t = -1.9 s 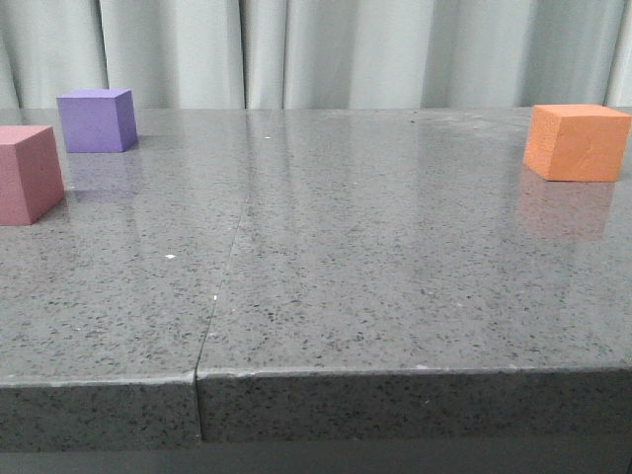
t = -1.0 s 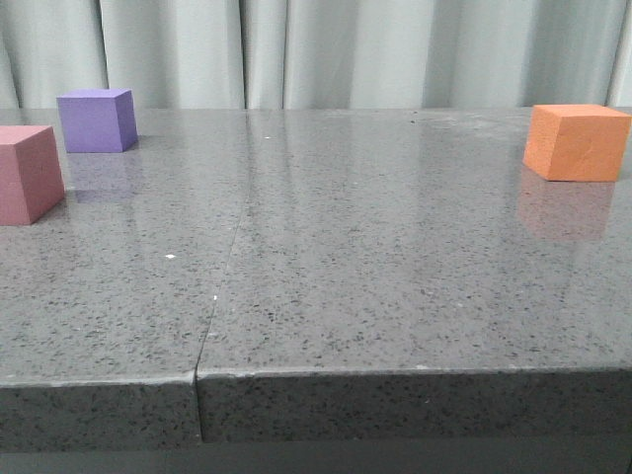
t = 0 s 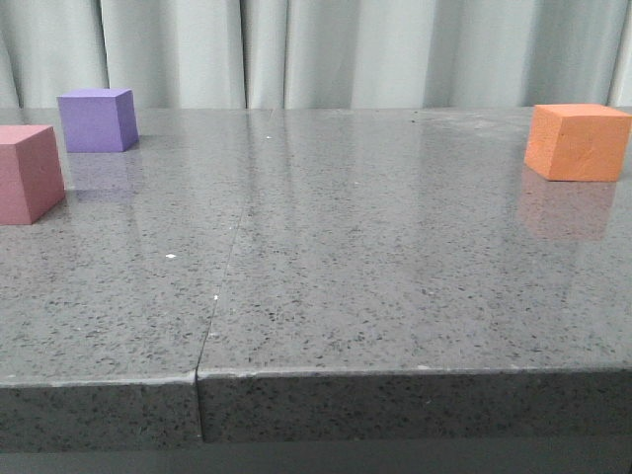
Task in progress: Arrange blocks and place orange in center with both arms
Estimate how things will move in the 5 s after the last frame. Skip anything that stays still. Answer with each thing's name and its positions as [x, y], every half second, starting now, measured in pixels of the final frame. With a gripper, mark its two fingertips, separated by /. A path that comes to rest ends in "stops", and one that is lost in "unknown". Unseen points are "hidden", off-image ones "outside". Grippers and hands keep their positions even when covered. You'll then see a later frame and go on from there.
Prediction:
orange foam block: [577, 142] [577, 142] [577, 142] [577, 142] [577, 142] [578, 141] [464, 103] [367, 115] [330, 137] [324, 144] [323, 145]
right gripper: outside outside [574, 43]/[630, 61] [535, 71]/[623, 87] [519, 128]/[607, 126] [530, 137]/[603, 129] [418, 97]/[495, 91] [324, 106]/[403, 108] [287, 113]/[367, 128] [279, 95]/[363, 125] [321, 25]/[378, 45]

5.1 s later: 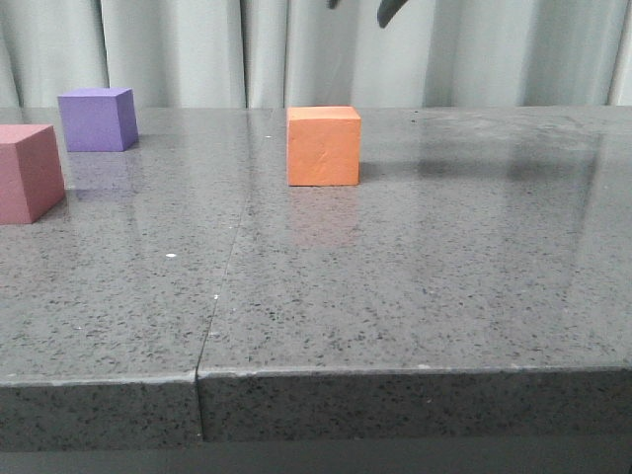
left gripper: outside outside outside outside outside outside outside outside outside [347, 110]/[331, 97] [345, 141]/[331, 121]
right gripper: [332, 8]/[382, 26] [466, 35]/[478, 39] [551, 36]/[563, 43] outside outside outside outside outside outside outside outside

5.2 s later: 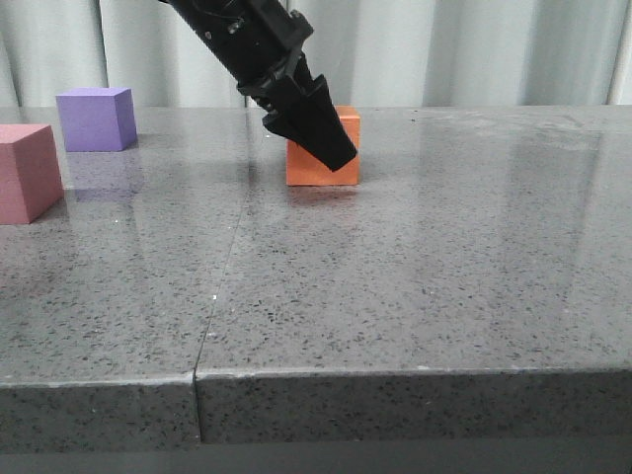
orange foam block: [323, 145] [322, 144] [209, 103] [96, 61] [56, 105] [59, 117] [61, 133] [62, 139] stops
left gripper: [345, 162]/[331, 137] [338, 154]/[329, 134] [235, 111]/[189, 88] [132, 68]/[48, 41] [96, 108]/[7, 95] [98, 119]/[13, 110] [107, 133]/[13, 124] [97, 86]/[3, 87] outside outside outside

